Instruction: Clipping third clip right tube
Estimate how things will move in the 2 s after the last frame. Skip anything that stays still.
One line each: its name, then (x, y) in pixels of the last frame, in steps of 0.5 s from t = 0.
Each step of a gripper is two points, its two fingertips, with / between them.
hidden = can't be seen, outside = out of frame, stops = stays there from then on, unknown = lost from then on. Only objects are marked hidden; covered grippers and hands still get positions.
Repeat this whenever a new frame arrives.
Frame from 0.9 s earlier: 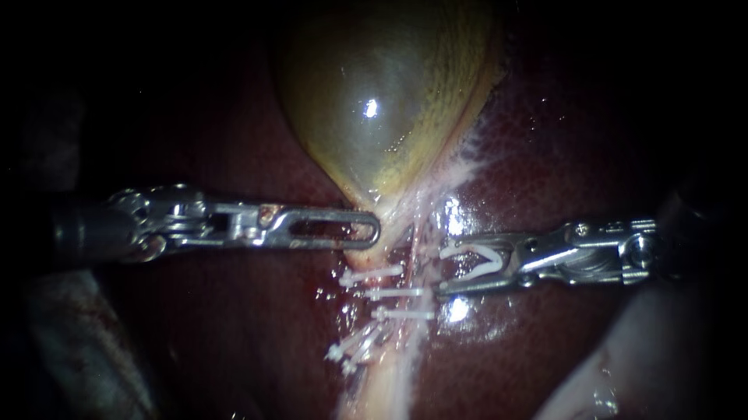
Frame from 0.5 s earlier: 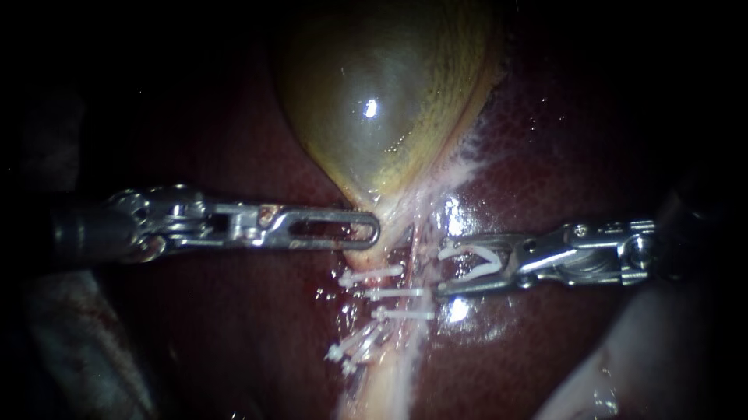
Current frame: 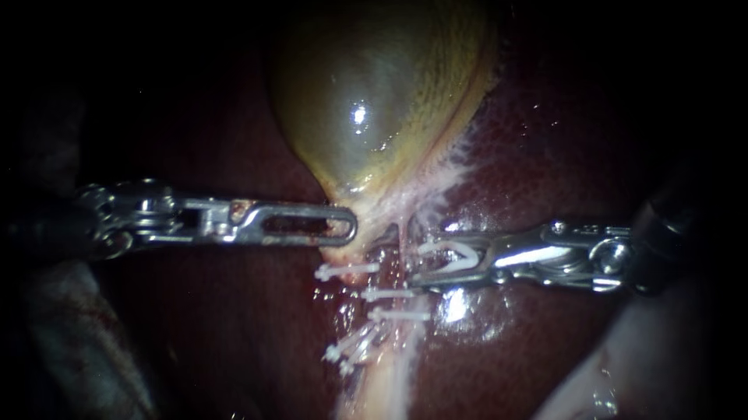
white surgical clip: (450, 259) (434, 254) (423, 256) (396, 260) (397, 258)
right gripper: (420, 245)/(409, 282) (406, 241)/(393, 279) (398, 242)/(383, 279) (370, 248)/(359, 283) (369, 250)/(363, 278)

